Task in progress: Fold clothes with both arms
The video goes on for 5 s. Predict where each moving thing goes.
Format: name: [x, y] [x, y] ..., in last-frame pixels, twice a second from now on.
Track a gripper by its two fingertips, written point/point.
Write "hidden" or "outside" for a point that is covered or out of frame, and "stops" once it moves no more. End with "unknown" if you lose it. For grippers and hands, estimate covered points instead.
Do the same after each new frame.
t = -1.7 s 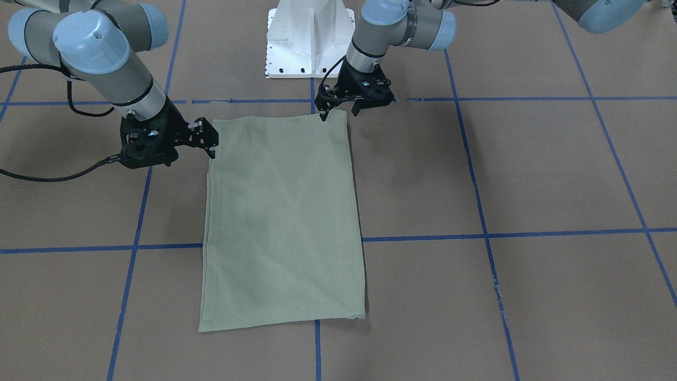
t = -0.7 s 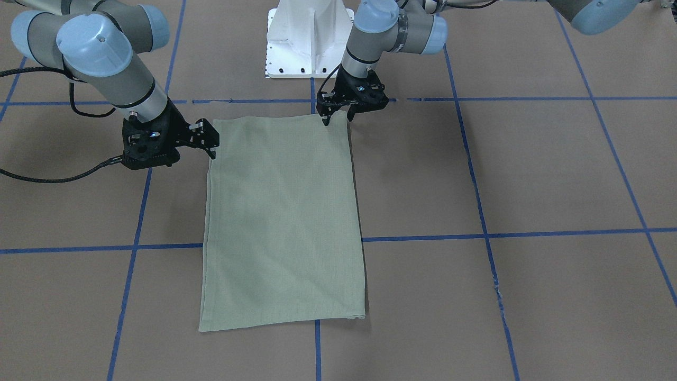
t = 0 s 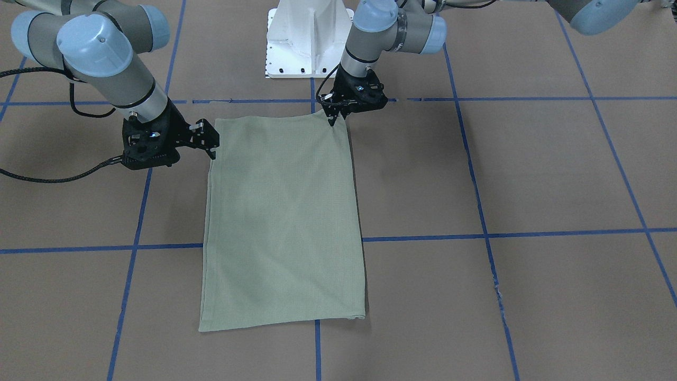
pale green cloth: [282, 223] [283, 222] [283, 221] [284, 220] [284, 220] [284, 220] [285, 219] [285, 219] [285, 219] [287, 212] [291, 196]
robot's left gripper: [341, 122]/[330, 124] [334, 119]/[331, 119] [332, 116]/[329, 116] [332, 115]/[329, 115] [332, 115]/[329, 115] [332, 115]/[329, 115] [331, 114]/[328, 114] [330, 113]/[327, 114] [329, 113]/[326, 113] [329, 113]/[326, 113] [328, 96]/[325, 96]
robot's right gripper: [213, 156]/[173, 163] [217, 153]/[177, 159] [246, 138]/[210, 137] [265, 122]/[232, 116] [268, 122]/[240, 110] [263, 128]/[236, 115] [258, 129]/[231, 116] [255, 129]/[235, 119] [256, 127]/[243, 120] [259, 125]/[257, 124] [261, 117]/[259, 116]

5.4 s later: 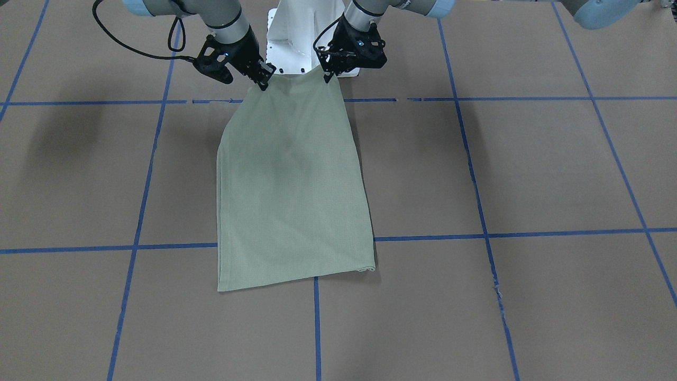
pale green cloth: [294, 185] [292, 173] [292, 185] [292, 196] [293, 206] [293, 216] stops
robot's left gripper: [330, 81]/[327, 81] [340, 73]/[337, 73] [341, 102]/[338, 102] [352, 161]/[349, 162] [353, 193]/[350, 194] [380, 223]/[356, 231] [438, 239]/[402, 249] [519, 240]/[478, 241] [545, 236]/[503, 236] [548, 232]/[506, 232] [549, 231]/[506, 231]
robot's right gripper: [265, 89]/[263, 88] [263, 84]/[261, 83] [262, 112]/[260, 112] [259, 153]/[257, 152] [256, 197]/[254, 196] [255, 233]/[241, 224] [258, 230]/[226, 212] [303, 188]/[267, 183] [316, 184]/[280, 186] [312, 209]/[275, 211] [298, 242]/[259, 243]

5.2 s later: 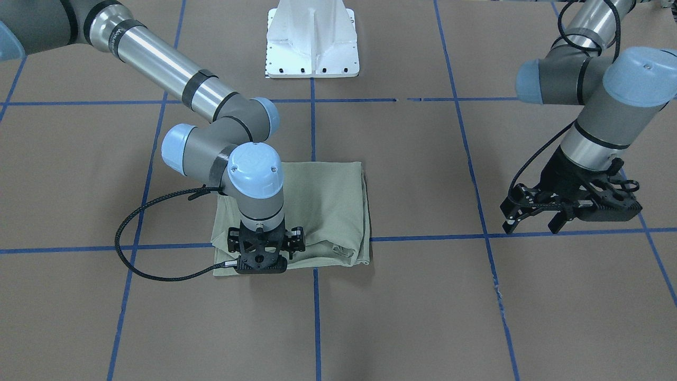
robot's left gripper: [549, 231]/[507, 231] [549, 231]/[507, 231] [569, 230]/[526, 228] [676, 210]/[627, 200] outside/[676, 174] outside/[674, 165] outside/[673, 141] outside outside stops
robot's right gripper: [289, 255]/[249, 255] [279, 274]/[237, 274] [220, 288]/[173, 292] [63, 261]/[12, 272] outside outside outside outside outside outside outside

